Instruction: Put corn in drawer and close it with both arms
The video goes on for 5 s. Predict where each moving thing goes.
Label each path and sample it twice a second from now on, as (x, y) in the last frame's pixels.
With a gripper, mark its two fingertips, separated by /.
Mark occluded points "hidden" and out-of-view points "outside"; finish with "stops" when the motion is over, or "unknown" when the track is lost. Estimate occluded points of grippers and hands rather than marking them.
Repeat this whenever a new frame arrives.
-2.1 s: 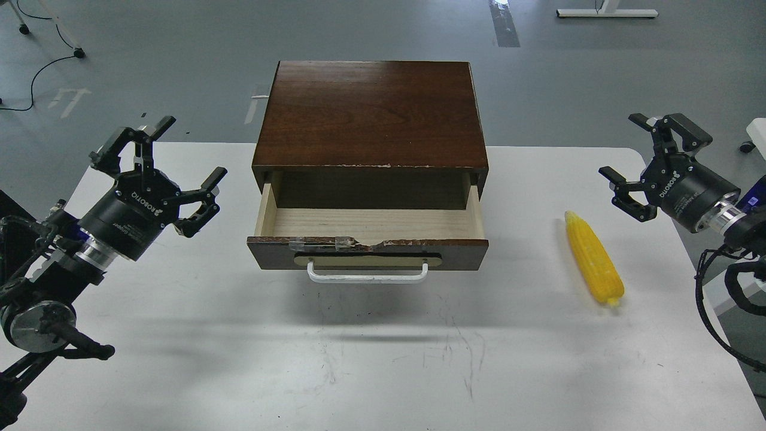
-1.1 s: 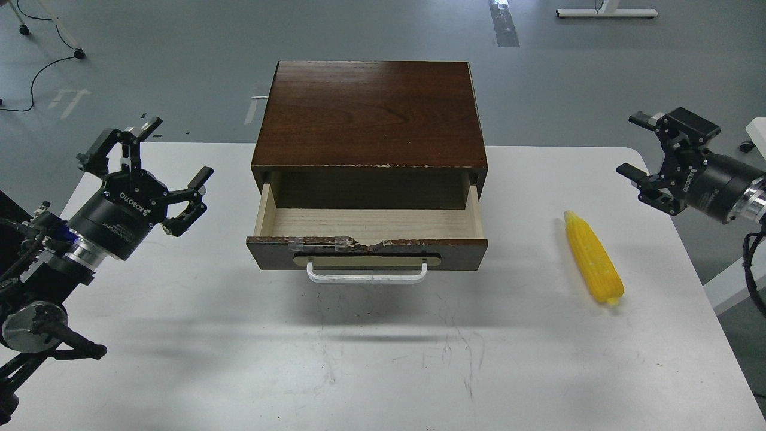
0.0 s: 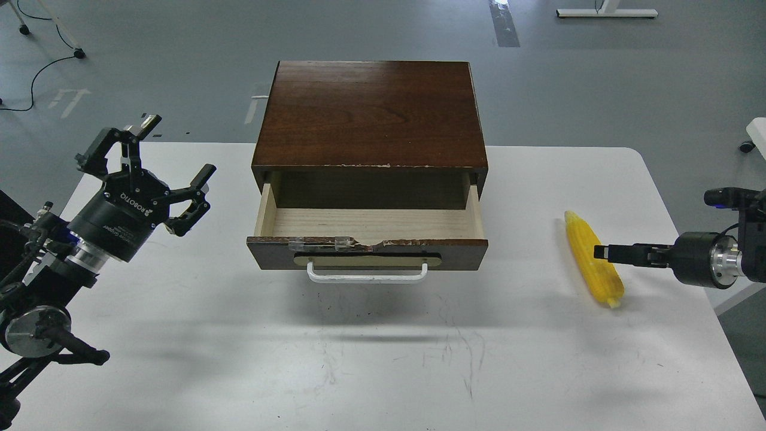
yellow corn cob: (594, 257) (594, 257) (590, 238) (543, 163) (458, 93) (377, 162) (365, 198) (373, 207) (382, 215) stops
robot's right gripper: (592, 246)/(627, 250) (587, 258)/(614, 259) (583, 259)/(587, 260) (567, 111)/(572, 110) (435, 109)/(441, 106) (380, 176)/(383, 167) (374, 212)/(377, 196) (375, 225)/(381, 188) (362, 164)/(385, 119) (518, 12)/(531, 50) (610, 89)/(583, 139)

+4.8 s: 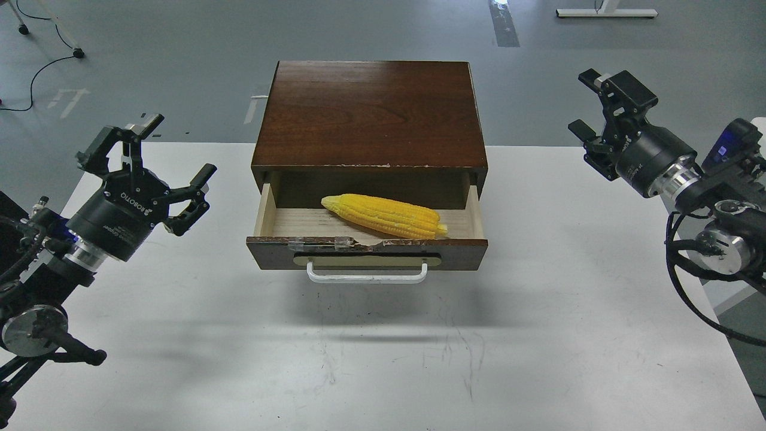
yellow corn cob: (384, 215) (384, 215) (384, 215) (384, 215) (384, 215) (384, 215) (384, 215) (384, 214) (383, 208) (383, 201) (383, 187)
wooden drawer with white handle: (367, 225) (367, 225) (367, 225) (367, 225) (367, 225) (367, 225) (367, 225) (367, 224) (365, 218) (365, 210) (366, 196)
robot's left gripper: (159, 122)/(211, 168) (153, 122)/(204, 169) (243, 68)/(266, 112) (417, 275)/(412, 270) (395, 351)/(395, 351) (373, 321)/(373, 321) (365, 302)/(365, 302) (364, 294)/(364, 294) (357, 286)/(357, 286) (354, 275)/(354, 275) (350, 262)/(350, 262)
robot's right gripper: (594, 72)/(576, 122) (610, 109)/(574, 156) (609, 114)/(575, 161) (609, 127)/(576, 174) (604, 138)/(573, 184) (603, 146)/(573, 191) (602, 147)/(572, 193) (601, 150)/(572, 195) (600, 155)/(571, 200) (600, 158)/(571, 203) (601, 165)/(573, 209)

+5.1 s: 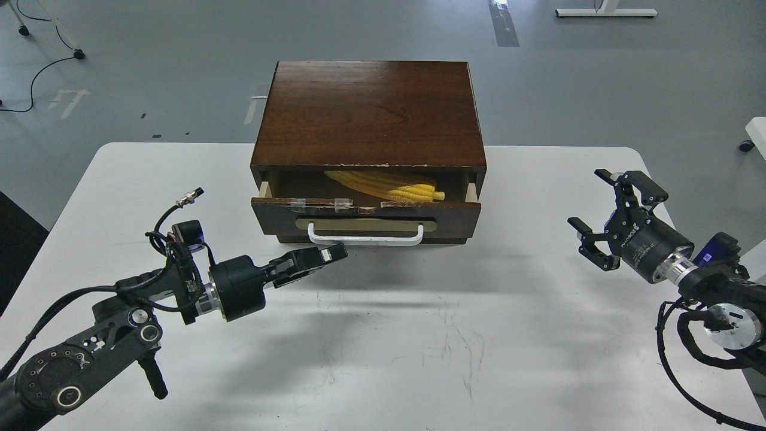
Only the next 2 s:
wooden drawer with white handle: (366, 193) (367, 182) (369, 177) (367, 171) (369, 163)
robot's left gripper: (349, 257)/(349, 257) (346, 243)/(346, 243) (344, 241)/(344, 241) (343, 230)/(343, 230) (340, 220)/(340, 220)

